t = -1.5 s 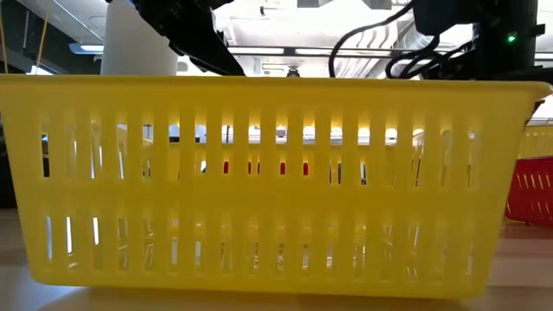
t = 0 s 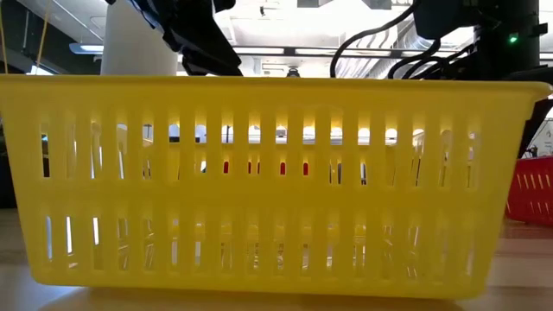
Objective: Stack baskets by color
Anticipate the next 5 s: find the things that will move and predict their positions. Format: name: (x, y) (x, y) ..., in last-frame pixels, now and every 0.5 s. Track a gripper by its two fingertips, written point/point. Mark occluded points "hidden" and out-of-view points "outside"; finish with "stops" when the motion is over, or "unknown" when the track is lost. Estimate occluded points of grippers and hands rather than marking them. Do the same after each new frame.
yellow slotted basket: (264, 185) (264, 185) (264, 185) (264, 185) (264, 185) (264, 185) (253, 186) (225, 188) (271, 166) (300, 154) (311, 149)
robot's left gripper: (241, 79)/(239, 68) (240, 42)/(237, 24) (229, 12)/outside (238, 44)/(229, 21) (245, 70)/(237, 49) (240, 129)/(231, 116) (220, 200)/(209, 198) (224, 193)/(223, 193) (256, 156)/(256, 156) (276, 134)/(276, 134) (283, 131)/(283, 131)
robot's right gripper: (512, 164)/(506, 161) (451, 132)/(449, 129) (414, 115)/(417, 114) (396, 109)/(400, 110) (394, 108)/(397, 109) (391, 107)/(395, 108) (388, 106)/(392, 107) (376, 97)/(378, 101) (350, 66)/(351, 76) (338, 57)/(338, 67) (334, 77)/(329, 81)

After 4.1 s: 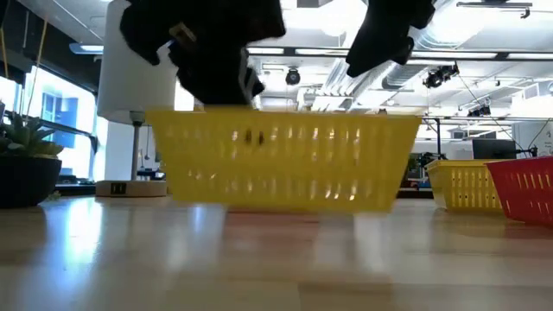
yellow slotted basket: (283, 160) (304, 153) (313, 149) (329, 135) (329, 135) (326, 136) (327, 137) (345, 138) (370, 129) (407, 116) (444, 104)
robot's left gripper: (264, 146)/(264, 146) (277, 134)/(277, 134) (285, 130)/(285, 130) (293, 121)/(293, 121) (293, 121)/(293, 121) (292, 121)/(292, 122) (291, 115)/(290, 117) (276, 91)/(273, 92) (245, 63)/(241, 61) (234, 48)/(230, 46) (242, 66)/(241, 66)
robot's right gripper: (348, 64)/(349, 74) (333, 55)/(332, 65) (334, 87)/(330, 90) (344, 109)/(342, 111) (345, 113)/(345, 113) (344, 114)/(344, 114) (347, 113)/(347, 113) (379, 115)/(379, 115) (398, 107)/(398, 107) (430, 104)/(430, 104) (446, 71)/(446, 71)

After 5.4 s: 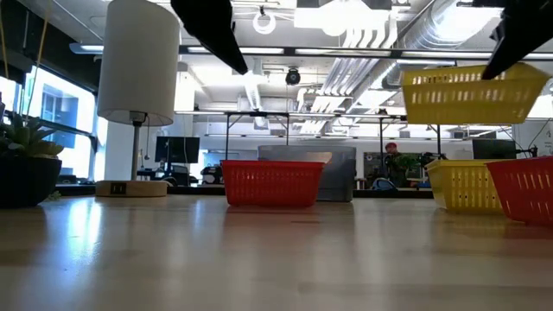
yellow slotted basket: (473, 94) (501, 124) (504, 129) (504, 131) (503, 137) (499, 149) (497, 156) (496, 157) (496, 157) (498, 157) (500, 156)
robot's left gripper: (244, 72)/(244, 71) (246, 71)/(245, 69) (247, 70)/(246, 69) (247, 70)/(246, 68) (247, 70)/(246, 68) (258, 63)/(258, 60) (260, 65)/(262, 63) stops
robot's right gripper: (484, 81)/(484, 81) (513, 111)/(513, 111) (512, 115)/(512, 115) (512, 115)/(512, 115) (512, 119)/(512, 119) (513, 125)/(512, 124) (513, 116)/(510, 116) (487, 86)/(487, 88) (486, 109)/(486, 108) (484, 122)/(484, 119) (481, 140)/(482, 133)

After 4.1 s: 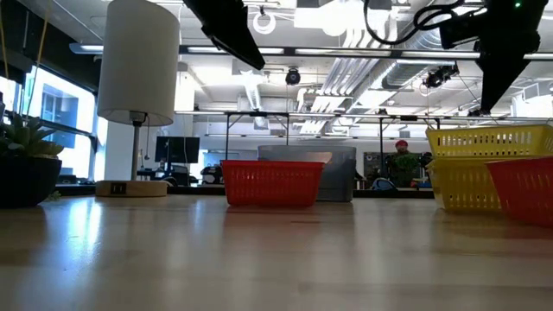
yellow slotted basket: (496, 157) (498, 157) (501, 156) (503, 154) (505, 149) (506, 143) (511, 153) (516, 167) (521, 181) stops
yellow slotted basket: (487, 186) (489, 186) (492, 186) (494, 186) (495, 186) (496, 187) (503, 187) (512, 187) (521, 187) stops
robot's left gripper: (260, 67)/(261, 66) (260, 67)/(261, 66) (260, 67)/(261, 66) (260, 67)/(261, 66) (260, 67)/(261, 66) (259, 68)/(260, 67) (259, 68)/(260, 67) (259, 68)/(260, 67) (259, 68)/(260, 67) (252, 73)/(252, 72) (242, 73)/(241, 68)
robot's right gripper: (485, 112)/(486, 111) (484, 126)/(483, 122) (484, 141)/(485, 136) (495, 137)/(495, 136) (491, 124)/(491, 124) (499, 123)/(499, 123) (498, 124)/(498, 124) (528, 150)/(528, 150) (502, 157)/(501, 155) (477, 110)/(478, 115) (514, 88)/(508, 97)

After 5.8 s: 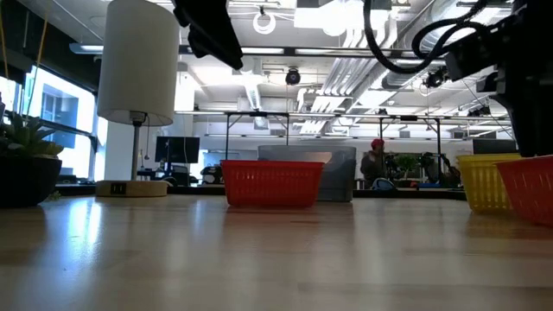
red slotted basket: (549, 191) (549, 191) (551, 191) (526, 161) (433, 121) (335, 76) (304, 79) (288, 93) (278, 108) (285, 128) (298, 140)
red slotted basket: (272, 183) (272, 183) (272, 183) (272, 183) (272, 183) (272, 183) (272, 183) (272, 183) (272, 183) (280, 183) (292, 184)
robot's left gripper: (240, 68)/(240, 61) (236, 70)/(235, 63) (209, 81)/(206, 75) (177, 50)/(168, 40) (134, 40)/(123, 28) (132, 24)/(121, 12) (150, 28)/(144, 19) stops
robot's right gripper: (545, 161)/(530, 158) outside/(551, 178) outside (501, 140)/(501, 140) (403, 95)/(403, 95) (324, 58)/(324, 58) (291, 52)/(291, 52) (282, 90)/(282, 90) (269, 92)/(269, 92) (269, 108)/(269, 108) (284, 122)/(284, 122)

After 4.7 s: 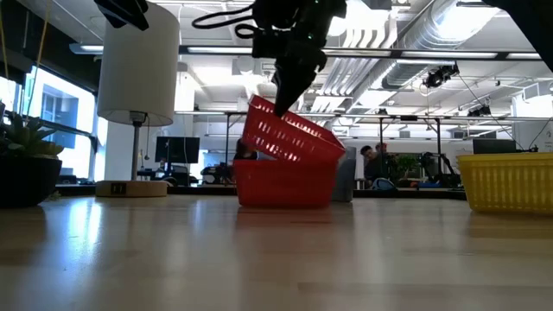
red slotted basket: (291, 137) (303, 143) (308, 154) (312, 166) (316, 178) stops
red slotted basket: (285, 183) (297, 184) (304, 184) (310, 185) (316, 185) stops
robot's left gripper: (147, 29)/(140, 19) (147, 29)/(140, 19) (147, 29)/(140, 19) (146, 30)/(139, 20) (147, 30)/(140, 20) (141, 38)/(133, 30) (124, 41)/(114, 31) (98, 76)/(86, 69) (63, 102)/(45, 96) (15, 106)/outside outside
robot's right gripper: (275, 116)/(275, 116) (285, 122)/(285, 122) (292, 124)/(292, 124) (296, 144)/(296, 145) (298, 137)/(300, 140) (302, 112)/(304, 115) (335, 107)/(336, 104) (353, 103)/(354, 98) (352, 100)/(353, 95) (351, 101)/(353, 95) (345, 101)/(347, 96)

